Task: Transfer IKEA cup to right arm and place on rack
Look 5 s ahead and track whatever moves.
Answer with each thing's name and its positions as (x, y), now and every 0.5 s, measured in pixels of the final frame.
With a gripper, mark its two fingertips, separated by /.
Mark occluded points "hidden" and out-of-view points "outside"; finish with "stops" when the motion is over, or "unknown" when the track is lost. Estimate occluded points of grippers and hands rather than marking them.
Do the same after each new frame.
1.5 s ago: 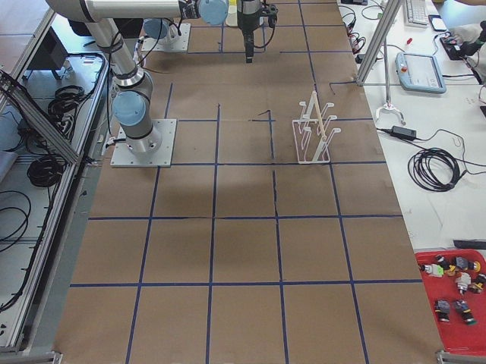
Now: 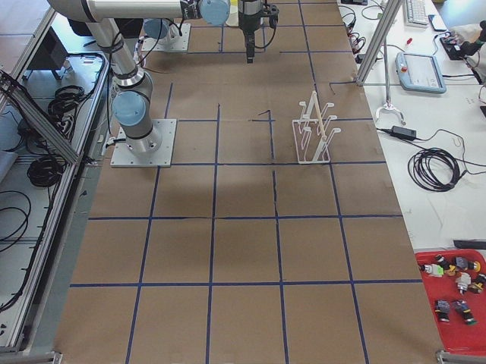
robot's left gripper: outside outside outside outside (262, 1)/(263, 9) (258, 12)/(258, 20) (256, 13)/(256, 20) (256, 14)/(256, 17) (260, 8)/(260, 8) outside outside
robot's right gripper: (249, 48)/(250, 63) (249, 48)/(250, 63) (249, 48)/(250, 63) (249, 47)/(250, 62) (249, 48)/(250, 63) (249, 48)/(249, 63) (253, 48)/(254, 64) (265, 42)/(266, 61) (278, 31)/(275, 53) (274, 20)/(268, 42) (265, 13)/(259, 36)

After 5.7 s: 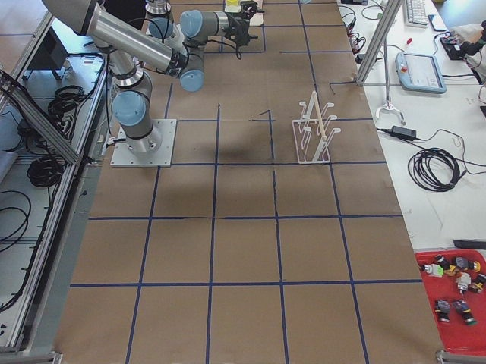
robot's left gripper: outside (286, 8)/(286, 8) (274, 21)/(273, 21) (270, 23)/(270, 23) (269, 24)/(269, 24) (269, 23)/(269, 24) (269, 24)/(269, 24) (270, 24)/(269, 24) (270, 23)/(269, 23) (271, 23)/(269, 23) (277, 17)/(264, 19)
robot's right gripper: (264, 13)/(258, 36) (266, 19)/(258, 40) (266, 23)/(256, 41) (267, 25)/(256, 42) (275, 23)/(264, 40) (284, 22)/(273, 39) (289, 19)/(278, 36) (289, 19)/(277, 36) (287, 20)/(278, 34) stops

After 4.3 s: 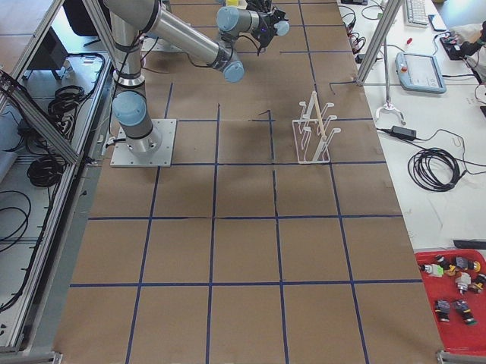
light blue cup: (279, 24) (280, 24) (281, 24) (292, 32) (305, 40) (320, 56) (333, 68) (339, 77) (338, 84) (336, 91) (333, 99)
robot's left gripper: (270, 23)/(270, 23) (275, 20)/(265, 21) (282, 8)/(269, 10) outside/(279, 1) outside outside outside outside outside outside outside/(235, 0)
robot's right gripper: (287, 21)/(279, 33) (287, 20)/(279, 33) (288, 20)/(280, 32) (298, 24)/(291, 38) (313, 35)/(307, 51) (325, 50)/(323, 67) (339, 62)/(341, 77) (342, 77)/(346, 91) (341, 89)/(345, 103) (340, 92)/(343, 105) (336, 90)/(339, 105)

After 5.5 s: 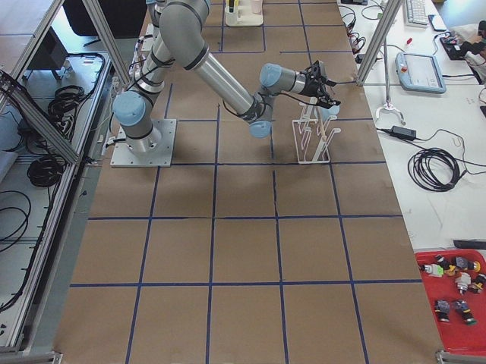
white cup: (232, 15) (232, 13) (232, 10) hidden hidden hidden hidden hidden (298, 7) (294, 10) (288, 16)
robot's left gripper: (233, 5)/(232, 13) (232, 10)/(231, 18) (230, 12)/(230, 19) (232, 13)/(232, 13) outside outside outside outside (296, 3)/(295, 3) (284, 14)/(284, 14) (276, 20)/(275, 20)
robot's right gripper: (336, 85)/(340, 103) (335, 64)/(340, 82) (316, 36)/(319, 57) (292, 21)/(293, 44) (285, 14)/(282, 38) (284, 15)/(278, 37) (280, 13)/(273, 33) (280, 13)/(273, 33) (281, 14)/(272, 33) stops

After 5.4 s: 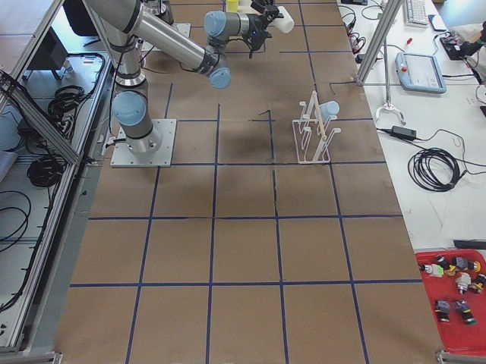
white cup: (283, 20) (283, 20) (284, 21) (284, 21) (284, 21) (284, 22) (285, 22) (285, 22) (285, 22) (295, 26) (309, 37)
robot's left gripper: (275, 20)/(274, 21) (274, 20)/(274, 21) (275, 20)/(274, 20) (274, 20)/(274, 20) (275, 20)/(274, 20) (275, 20)/(274, 20) (275, 20)/(274, 20) (278, 19)/(272, 20) (281, 15)/(268, 16) (286, 3)/(276, 5) outside
robot's right gripper: (283, 18)/(272, 35) (286, 16)/(275, 33) (293, 14)/(282, 31) (294, 14)/(283, 31) (294, 16)/(282, 33) (294, 16)/(282, 33) (293, 17)/(283, 32) (293, 18)/(284, 30) (293, 18)/(284, 30) (300, 20)/(292, 33) (319, 29)/(311, 43)

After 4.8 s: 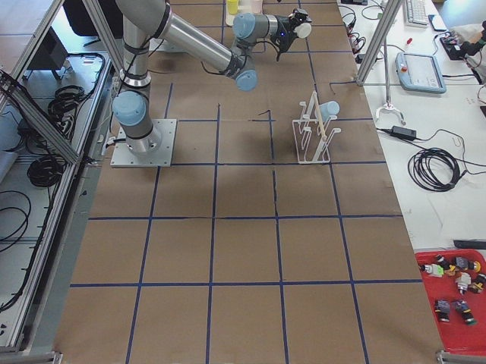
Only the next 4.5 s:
white cup: (301, 29) (318, 48) (334, 67) (343, 84) (352, 101) (352, 114) (343, 124) (335, 134) stops
robot's left gripper: outside/(283, 2) outside outside outside outside stops
robot's right gripper: (311, 23)/(302, 36) (329, 35)/(322, 52) (341, 59)/(340, 77) (352, 85)/(354, 100) (362, 101)/(365, 116) (357, 109)/(360, 124) (350, 116)/(352, 130) (347, 116)/(349, 135) (347, 104)/(350, 125) (337, 90)/(338, 110)

